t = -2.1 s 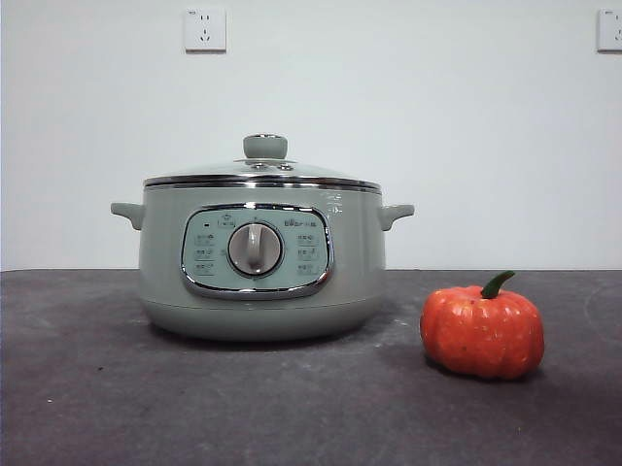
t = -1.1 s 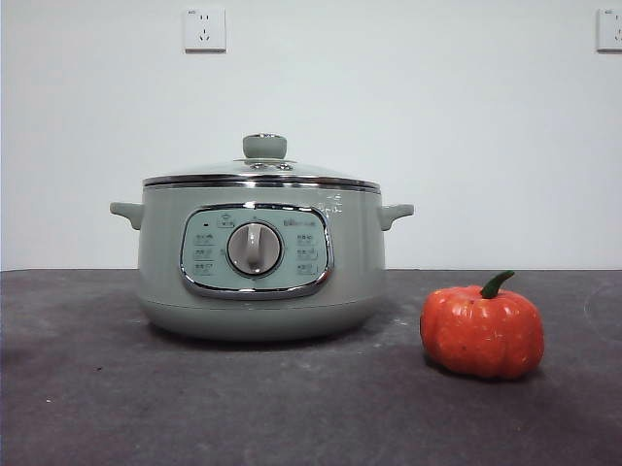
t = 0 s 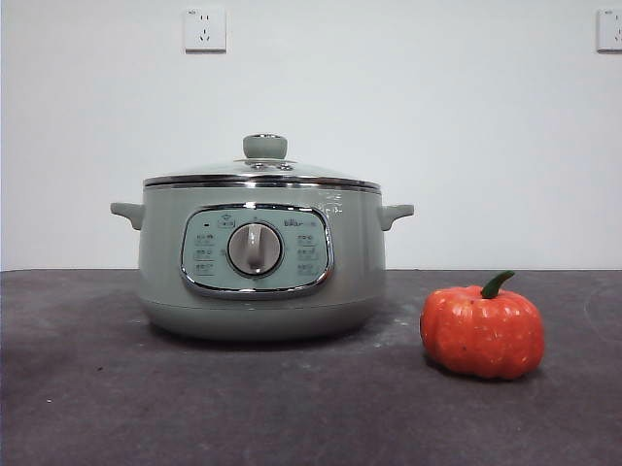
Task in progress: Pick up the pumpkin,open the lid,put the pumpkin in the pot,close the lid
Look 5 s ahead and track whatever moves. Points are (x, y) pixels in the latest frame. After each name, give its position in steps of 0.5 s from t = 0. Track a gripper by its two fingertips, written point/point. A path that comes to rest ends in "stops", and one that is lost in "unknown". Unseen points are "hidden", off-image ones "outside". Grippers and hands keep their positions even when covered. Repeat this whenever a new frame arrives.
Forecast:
orange pumpkin: (482, 330) (482, 330) (482, 330) (482, 330) (482, 330) (494, 241) (533, 80) (559, 32) (562, 27) stops
left gripper: outside outside outside outside outside outside (173, 28)/(224, 0) (213, 92)/(268, 67) (237, 138)/(294, 117) (242, 154)/(295, 140) (247, 156)/(284, 151)
right gripper: outside outside (532, 67)/(609, 141) (441, 250)/(524, 258) (429, 335)/(516, 319) (446, 246)/(536, 237) (484, 74)/(586, 83) (509, 22)/(615, 36) (511, 16)/(618, 30) stops

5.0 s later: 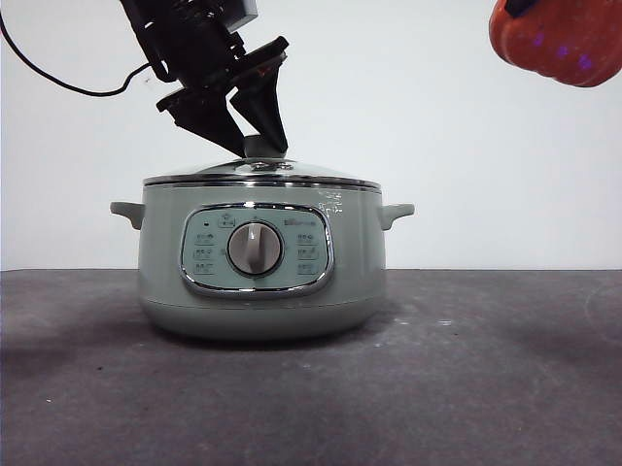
orange pumpkin: (562, 27) (560, 28) (480, 51) (322, 109) (272, 197) hidden hidden hidden hidden hidden hidden
glass pot lid with knob: (262, 169) (258, 154) (170, 24) hidden hidden hidden hidden (225, 70) (241, 110) (253, 148) (259, 160)
left gripper: (247, 157)/(284, 151) (244, 139)/(282, 132) outside outside outside outside outside (208, 39)/(249, 37) (224, 85)/(264, 81) (238, 128)/(277, 123) (244, 143)/(282, 137)
right gripper: (511, 16)/(618, 30) (510, 17)/(617, 31) (432, 38)/(530, 63) (285, 104)/(353, 118) (242, 210)/(295, 207) (248, 230)/(311, 225) outside outside outside outside outside

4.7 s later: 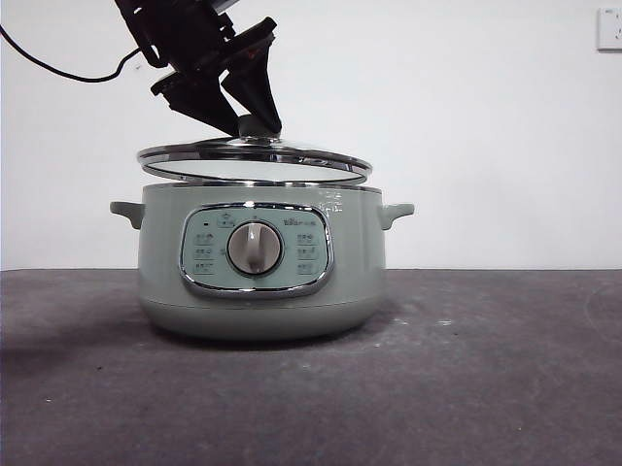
glass pot lid with knob: (255, 156) (261, 162) (265, 167) stops
left gripper: (240, 137)/(279, 132) (247, 147)/(284, 141) (251, 155)/(287, 148) (247, 157)/(284, 151) (241, 149)/(284, 139) (224, 122)/(284, 101) outside outside outside outside outside

